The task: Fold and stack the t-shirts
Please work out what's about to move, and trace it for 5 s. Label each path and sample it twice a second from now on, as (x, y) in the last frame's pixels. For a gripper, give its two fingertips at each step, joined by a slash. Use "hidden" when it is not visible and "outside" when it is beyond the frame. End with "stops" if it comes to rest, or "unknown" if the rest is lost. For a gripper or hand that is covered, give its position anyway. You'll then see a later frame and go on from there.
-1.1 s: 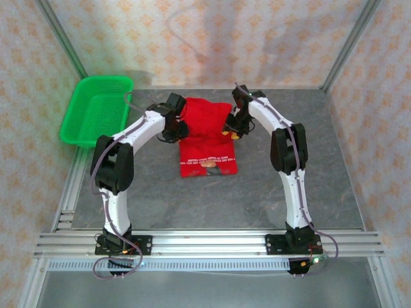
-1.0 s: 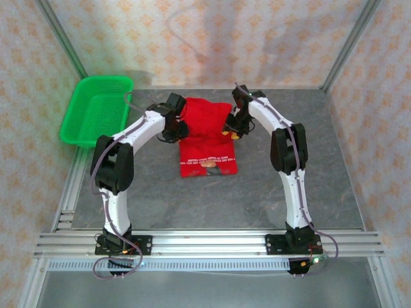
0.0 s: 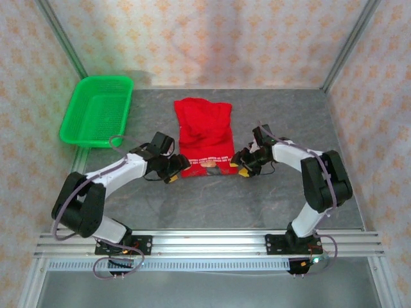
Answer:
red t-shirt with teddy bear print: (206, 137) (206, 137) (201, 134) (196, 154) (188, 164) (184, 164) (182, 161) (179, 157) (179, 157) (179, 157) (185, 154)
robot's left gripper: (177, 176)/(188, 167) (186, 173)/(192, 167) (186, 154)/(186, 154) (176, 166)/(176, 166) (166, 180)/(166, 180) (154, 164)/(154, 164) (157, 151)/(157, 151) (138, 137)/(149, 119) (135, 159)/(151, 144) (140, 173)/(155, 158) (136, 159)/(151, 144)
robot's right gripper: (232, 165)/(239, 172) (231, 166)/(236, 170) (234, 156)/(235, 156) (233, 169)/(233, 169) (222, 163)/(222, 163) (208, 143)/(208, 143) (208, 135)/(208, 136) (212, 109)/(220, 117) (223, 144)/(237, 153) (202, 150)/(219, 155) (198, 148)/(206, 149)

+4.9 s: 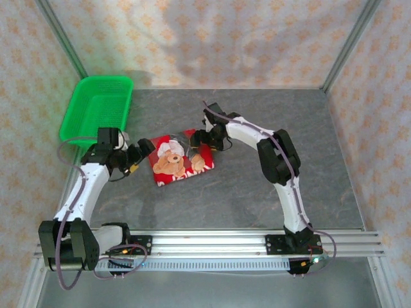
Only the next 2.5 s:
red t-shirt with teddy bear print: (179, 157) (224, 135) (279, 116) (282, 114) stops
robot's left gripper: (138, 164)/(153, 149) (131, 155)/(147, 140) (125, 167)/(143, 152) (123, 175)/(141, 160) (110, 161)/(132, 151) (121, 150)/(143, 146)
robot's right gripper: (193, 147)/(208, 149) (235, 136)/(235, 136) (297, 114)/(298, 115) (306, 94)/(322, 98) (289, 163)/(312, 173) (282, 149)/(303, 156)

